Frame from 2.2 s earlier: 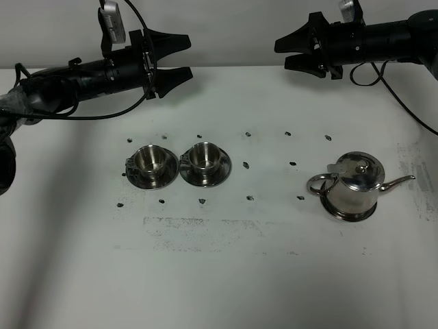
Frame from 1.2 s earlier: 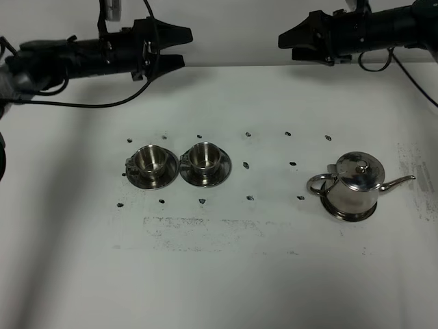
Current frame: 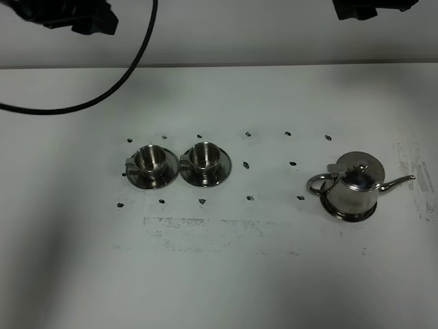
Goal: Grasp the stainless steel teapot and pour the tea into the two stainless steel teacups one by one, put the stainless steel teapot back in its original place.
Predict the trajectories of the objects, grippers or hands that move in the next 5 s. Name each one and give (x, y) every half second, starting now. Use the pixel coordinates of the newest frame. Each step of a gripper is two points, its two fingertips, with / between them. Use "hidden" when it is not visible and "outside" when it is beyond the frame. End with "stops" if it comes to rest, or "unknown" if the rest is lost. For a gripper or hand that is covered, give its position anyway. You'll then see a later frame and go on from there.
left gripper: (116, 23)/(92, 30) (50, 71)/(30, 90) outside outside outside outside outside outside outside outside outside
right gripper: (338, 14)/(363, 17) (308, 62)/(335, 71) (282, 95)/(308, 101) (255, 128)/(282, 132) (248, 138)/(275, 141) (246, 148)/(273, 150) (244, 147)/(271, 149) (250, 144)/(276, 146) (263, 149)/(289, 153) (269, 170)/(292, 176) (262, 177)/(286, 183)

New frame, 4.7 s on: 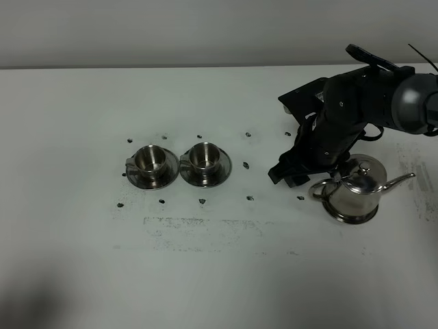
stainless steel teapot: (357, 188) (360, 190) (362, 192) (362, 192) (363, 193) stops
large stainless steel saucer: (350, 200) (353, 203) (355, 205) (355, 205) (356, 206) stops
right gripper: (272, 177)/(293, 184) (256, 177)/(282, 182) (243, 189)/(272, 192) (254, 212)/(282, 213) (268, 219)/(297, 220) (282, 226)/(311, 227) (294, 238)/(325, 239) (282, 203)/(314, 211) (314, 176)/(345, 196) (335, 171)/(364, 197) (317, 192)/(343, 216)

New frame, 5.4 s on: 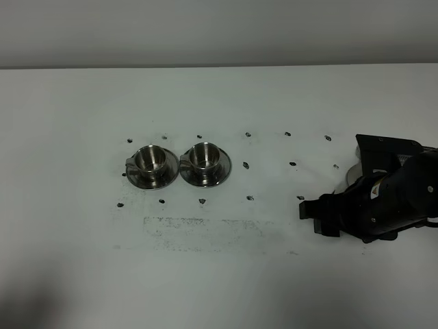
right gripper: (301, 211)/(324, 234) (309, 215)/(336, 235) (314, 219)/(344, 239) (315, 226)/(345, 246) (329, 223)/(364, 239) (356, 213)/(391, 222) (357, 216)/(391, 222) (357, 216)/(391, 222) (356, 215)/(386, 223) (353, 214)/(378, 224) (353, 215)/(376, 226)

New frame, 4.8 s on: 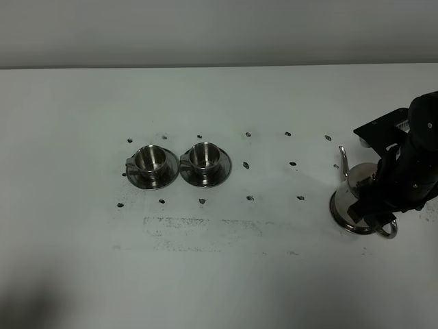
stainless steel teapot: (363, 195) (363, 194) (359, 192) (353, 173) (347, 143) (303, 102) (262, 79) (228, 84) (208, 89) (191, 92) (185, 96)
right gripper: (353, 215)/(376, 226) (367, 220)/(380, 223) (375, 224)/(382, 220) (372, 206)/(378, 202) (368, 177)/(373, 173) (326, 122)/(330, 117) (288, 90)/(291, 85) (256, 86)/(256, 81) (237, 84)/(235, 79) (218, 83)/(216, 77) (211, 85)/(208, 80)

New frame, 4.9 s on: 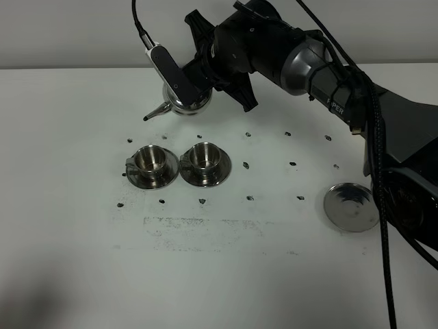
stainless steel teapot: (186, 93) (183, 105) (180, 102) (183, 103) (183, 103) (183, 102) (184, 101) (186, 98) (187, 99) (182, 104) (184, 104)
right gripper: (213, 82)/(210, 77) (206, 93)/(203, 89) (202, 89)/(199, 85) (204, 89)/(200, 85) (203, 88)/(200, 85) (203, 87)/(199, 84) (203, 86)/(199, 82) (204, 83)/(200, 80) (205, 85)/(201, 81) (200, 89)/(197, 86) (207, 91)/(203, 87)

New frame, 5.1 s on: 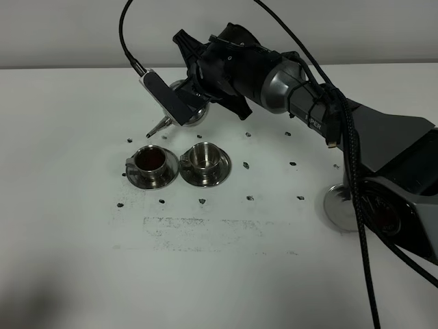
stainless steel teapot: (185, 104) (174, 101) (141, 96) (135, 158) (155, 189) (167, 194) (171, 200) (199, 140) (254, 100) (253, 105) (244, 115)
right gripper: (208, 91)/(205, 87) (203, 96)/(201, 90) (171, 111)/(174, 106) (163, 191)/(168, 186) (184, 221)/(189, 216) (197, 223)/(201, 219) (200, 228)/(205, 223) (229, 169)/(234, 164) (284, 106)/(285, 100) (282, 97)/(280, 91) (270, 101)/(267, 96)

